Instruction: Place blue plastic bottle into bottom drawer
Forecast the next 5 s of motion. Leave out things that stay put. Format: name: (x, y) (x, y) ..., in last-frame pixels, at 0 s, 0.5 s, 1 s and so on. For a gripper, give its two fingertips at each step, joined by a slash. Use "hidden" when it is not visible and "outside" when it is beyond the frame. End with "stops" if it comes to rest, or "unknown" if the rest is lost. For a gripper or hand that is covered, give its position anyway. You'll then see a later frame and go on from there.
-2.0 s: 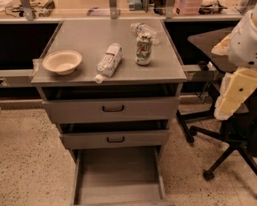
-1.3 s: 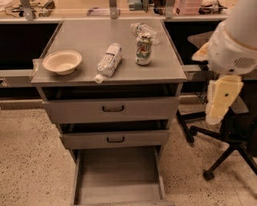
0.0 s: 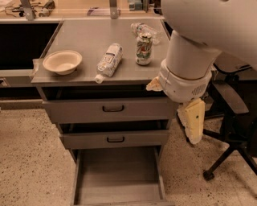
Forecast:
robot gripper with yellow fingers: (147, 89)/(194, 142) (123, 91)/(178, 129) (120, 91)/(177, 128) (116, 89)/(175, 122) (105, 76)/(164, 96) (93, 60)/(151, 68) (85, 49)/(140, 51) (85, 47)/(134, 50) (89, 48)/(135, 53) (101, 56)/(131, 62) (102, 60)/(123, 70)

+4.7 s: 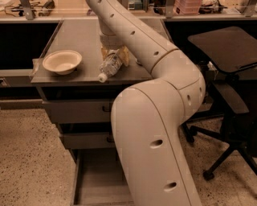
plastic bottle with blue-white label: (113, 63) (107, 67) (103, 70) (101, 71) (101, 69) (103, 76) (108, 89) (114, 107) (116, 117) (122, 136) (127, 155)
robot gripper with yellow fingers: (104, 59)/(127, 66) (101, 61)/(121, 72) (99, 63)/(118, 76) (99, 63)/(118, 78) (101, 59)/(118, 77) (103, 67)/(120, 86) (110, 82)/(123, 100) (118, 100)/(127, 119) (122, 111)/(128, 130) (127, 130)/(132, 148) (133, 149)/(136, 166)

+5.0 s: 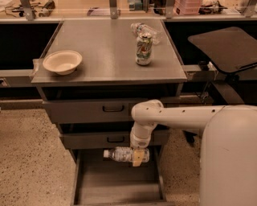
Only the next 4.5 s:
plastic bottle with blue-white label: (127, 155) (126, 161) (126, 166) (125, 168) (126, 173) (126, 177) (126, 178) (126, 181) (129, 189) (130, 194)
robot gripper with yellow fingers: (133, 149)/(136, 166) (132, 155)/(135, 171) (132, 161)/(134, 177) (131, 163)/(133, 179) (131, 168)/(133, 183) (132, 172)/(133, 187) (132, 173)/(133, 187) (132, 173)/(133, 188) (132, 170)/(134, 190) (132, 168)/(135, 192)

